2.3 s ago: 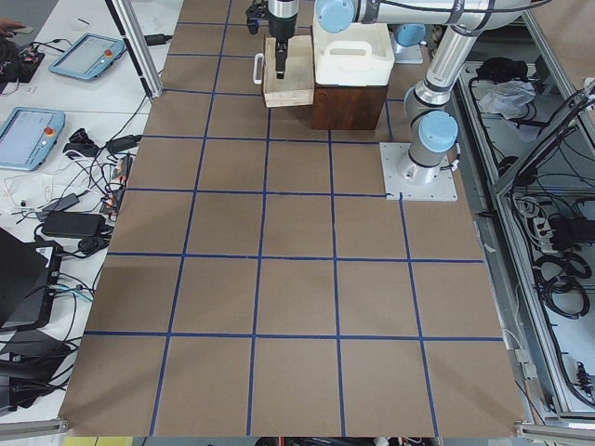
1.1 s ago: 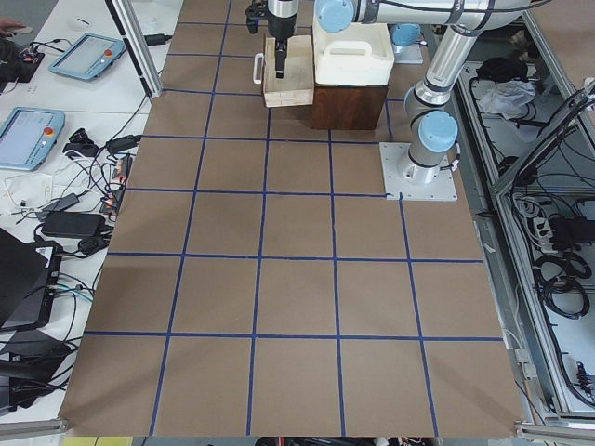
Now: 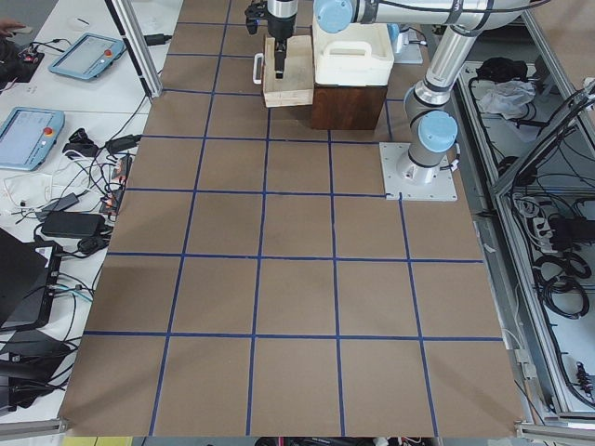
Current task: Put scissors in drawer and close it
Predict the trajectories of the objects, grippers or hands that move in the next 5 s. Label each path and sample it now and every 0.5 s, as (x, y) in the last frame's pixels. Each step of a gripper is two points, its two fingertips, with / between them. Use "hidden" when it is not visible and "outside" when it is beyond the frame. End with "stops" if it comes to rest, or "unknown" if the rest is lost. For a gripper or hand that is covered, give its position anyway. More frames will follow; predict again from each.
robot's right gripper: outside outside (291, 6)/(275, 5) (292, 11)/(277, 10) (290, 11)/(278, 11) (287, 11)/(280, 10) outside outside outside outside (288, 11)/(281, 10)

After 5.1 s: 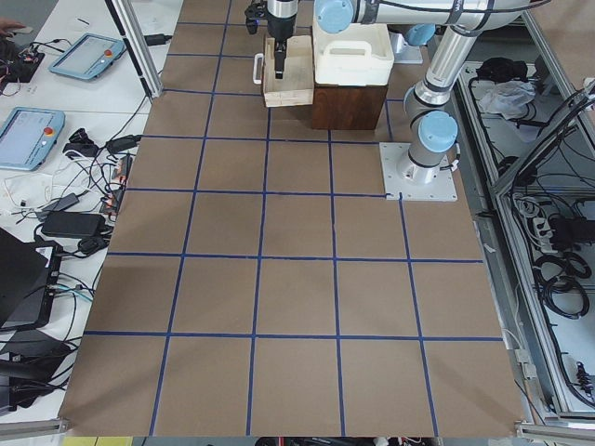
robot's left gripper: (279, 79)/(280, 60) (279, 79)/(281, 60) (280, 79)/(281, 60) (279, 80)/(280, 60) (279, 80)/(280, 60) (280, 80)/(281, 60) (279, 81)/(280, 62) (273, 87)/(274, 67) (261, 88)/(263, 68) (250, 81)/(253, 63) (244, 84)/(246, 66)
robot's right gripper: (289, 17)/(281, 17) (291, 49)/(283, 49) (290, 66)/(283, 66) (292, 71)/(284, 71) (296, 70)/(280, 70) (289, 46)/(266, 42) (284, 4)/outside outside outside stops

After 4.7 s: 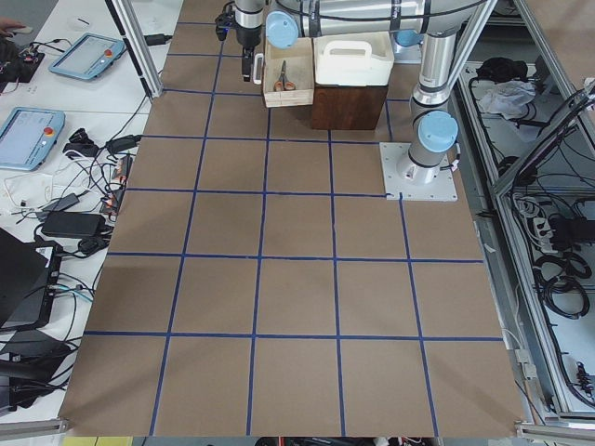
robot's left gripper: (248, 82)/(250, 64) (242, 83)/(243, 66) (241, 85)/(239, 68) (245, 90)/(241, 74) (250, 92)/(246, 76) (254, 92)/(249, 77) (257, 91)/(252, 76) (261, 89)/(256, 74) stops

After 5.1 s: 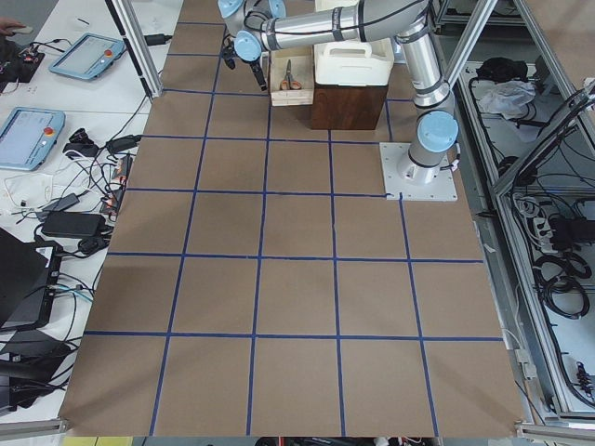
orange-handled scissors: (290, 79) (294, 78) (299, 78) (304, 78) (310, 78) hidden hidden hidden hidden hidden hidden
wooden drawer with white handle: (294, 72) (298, 71) (303, 71) (309, 71) (315, 71) (320, 70) (325, 70) (327, 70) (329, 70) stops
robot's left gripper: (265, 90)/(259, 76) (270, 89)/(264, 76) (276, 88)/(270, 76) (282, 86)/(276, 74) (287, 86)/(281, 74) (294, 89)/(288, 78) (300, 86)/(294, 76) (304, 85)/(298, 75) (301, 86)/(294, 75) (301, 85)/(295, 74) (306, 84)/(299, 74)

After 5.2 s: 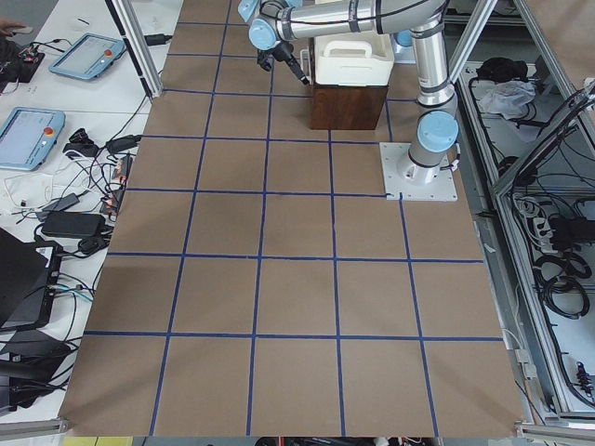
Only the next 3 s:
robot's left gripper: (308, 83)/(301, 74) (307, 83)/(300, 73) (284, 77)/(277, 64) (250, 74)/(250, 55) (239, 79)/(244, 61) (253, 80)/(257, 62) (265, 81)/(267, 61)

